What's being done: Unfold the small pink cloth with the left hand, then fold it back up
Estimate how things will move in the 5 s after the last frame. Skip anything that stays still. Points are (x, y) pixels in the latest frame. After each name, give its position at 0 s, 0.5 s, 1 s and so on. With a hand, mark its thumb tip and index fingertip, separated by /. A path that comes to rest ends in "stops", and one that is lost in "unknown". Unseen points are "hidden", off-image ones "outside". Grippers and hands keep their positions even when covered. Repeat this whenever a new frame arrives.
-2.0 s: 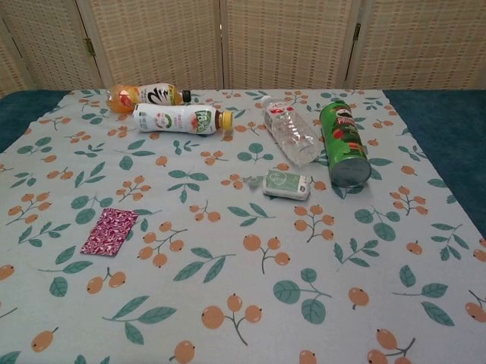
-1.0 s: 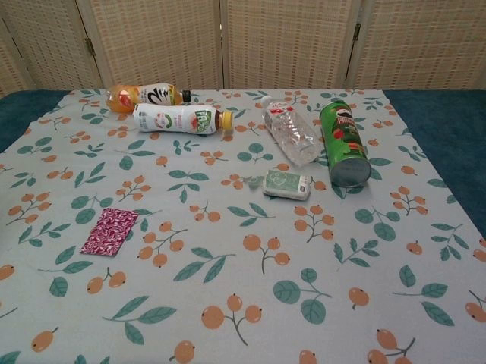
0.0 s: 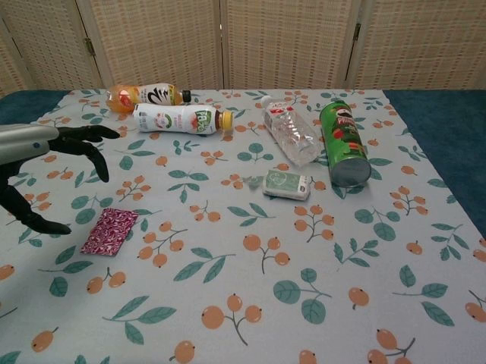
pink patterned card: (109, 232) (109, 232) (109, 232) (109, 232) (103, 232) (74, 231) (41, 231) stops
pink patterned card: hidden hidden hidden hidden hidden (90, 231) (81, 230) (81, 230) (79, 229) (72, 228) (70, 228)
five-fingered robot hand: (69, 231)/(106, 180) (100, 232)/(112, 203) (116, 240)/(119, 217) (121, 256)/(125, 227) (115, 258)/(118, 231) (84, 254)/(88, 227) (60, 250)/(63, 225) (84, 249)/(89, 221) (89, 256)/(93, 228) (82, 253)/(86, 224) (64, 246)/(67, 220)

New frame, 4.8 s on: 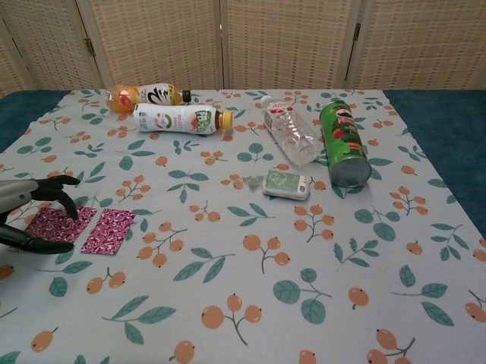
pink patterned card: (41, 231) (41, 231) (34, 231) (24, 231) stops
pink patterned card: (109, 231) (109, 231) (109, 231) (109, 231) (109, 231) (109, 231) (109, 231) (109, 231) (109, 232) (102, 230) (66, 221)
five-fingered robot hand: (72, 246)/(76, 218) (52, 246)/(55, 222) (38, 244)/(40, 222) (18, 239)/(18, 217) (20, 241)/(45, 190) (53, 243)/(86, 189) (80, 255)/(114, 199) (98, 259)/(128, 204) (106, 260)/(131, 209) (99, 254)/(120, 210) (59, 242)/(84, 201)

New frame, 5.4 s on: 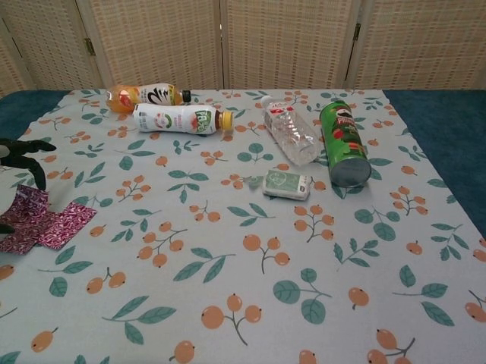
pink patterned card: (23, 210) (19, 221) (21, 225) (26, 226) (30, 228) stops
five-fingered robot hand: (13, 231)/(43, 189) (6, 244)/(40, 201) (8, 250)/(43, 203) (15, 251)/(50, 203) (12, 253)/(52, 201) (33, 246)/(71, 191) (43, 247)/(81, 194) (49, 251)/(88, 201) (51, 250)/(86, 204) stops

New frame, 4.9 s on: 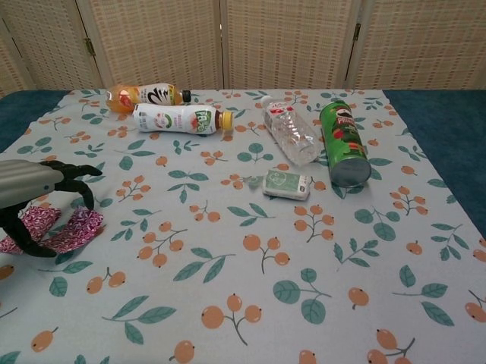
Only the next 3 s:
pink patterned card: (74, 231) (48, 216) (23, 227) (26, 227) stops
five-fingered robot hand: (55, 254)/(90, 209) (32, 239)/(63, 193) (8, 247)/(36, 204) (10, 248)/(42, 199) (10, 251)/(46, 196) outside outside

